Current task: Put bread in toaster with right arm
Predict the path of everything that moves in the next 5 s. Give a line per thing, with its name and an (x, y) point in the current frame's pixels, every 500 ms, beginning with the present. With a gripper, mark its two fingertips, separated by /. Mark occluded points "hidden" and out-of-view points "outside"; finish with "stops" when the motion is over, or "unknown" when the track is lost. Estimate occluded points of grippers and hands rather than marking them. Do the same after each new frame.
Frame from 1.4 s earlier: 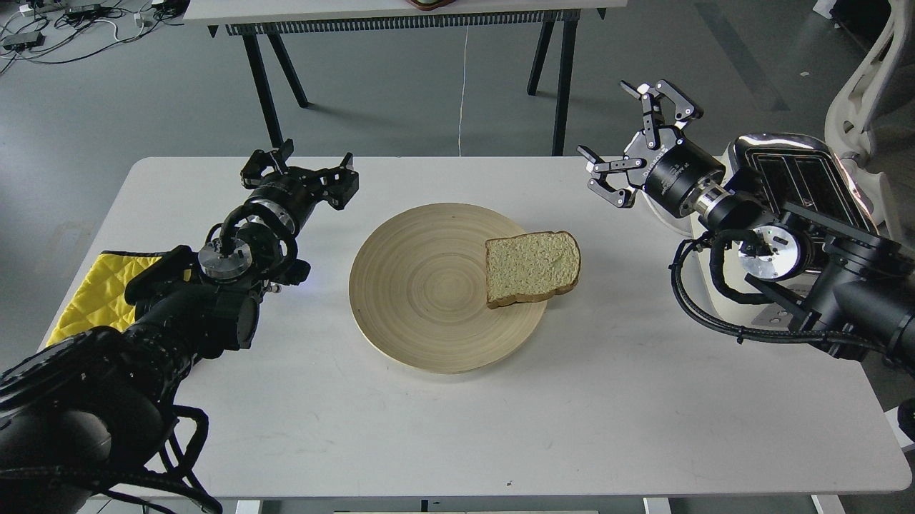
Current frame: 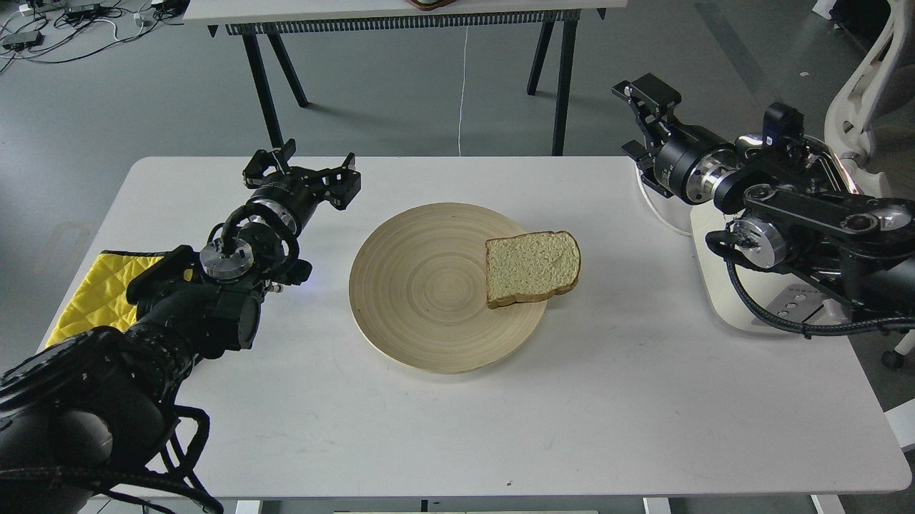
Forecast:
slice of bread: (532, 268) (532, 268) (532, 268) (532, 268) (532, 268) (532, 268) (524, 267) (534, 210) (698, 45) (758, 69) (805, 114)
robot's right gripper: (613, 102)/(623, 153) (589, 190)/(612, 230) (570, 225)/(592, 258) (567, 239)/(588, 268) (559, 248)/(577, 272) (558, 253)/(570, 269) (553, 255)/(558, 261) (558, 199)/(560, 202) (750, 13)/(750, 17) outside (910, 112)/(913, 114)

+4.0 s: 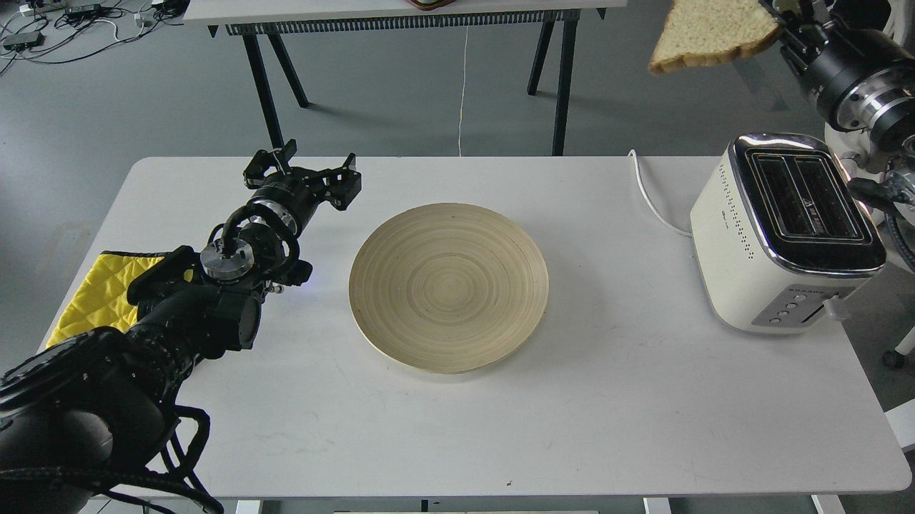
slice of bread: (715, 29) (762, 73) (810, 118) (844, 151) (835, 166) (829, 180) (815, 188) (801, 192) (795, 187) stops
robot's right gripper: (778, 3)/(779, 7) outside (907, 116)/(910, 118) (876, 137)/(879, 139) (860, 134)/(863, 137) (856, 162)/(859, 165) (825, 179)/(829, 181) (803, 159)/(848, 189) (794, 46)/(817, 95) (618, 48)/(606, 114) (613, 109)/(575, 166)

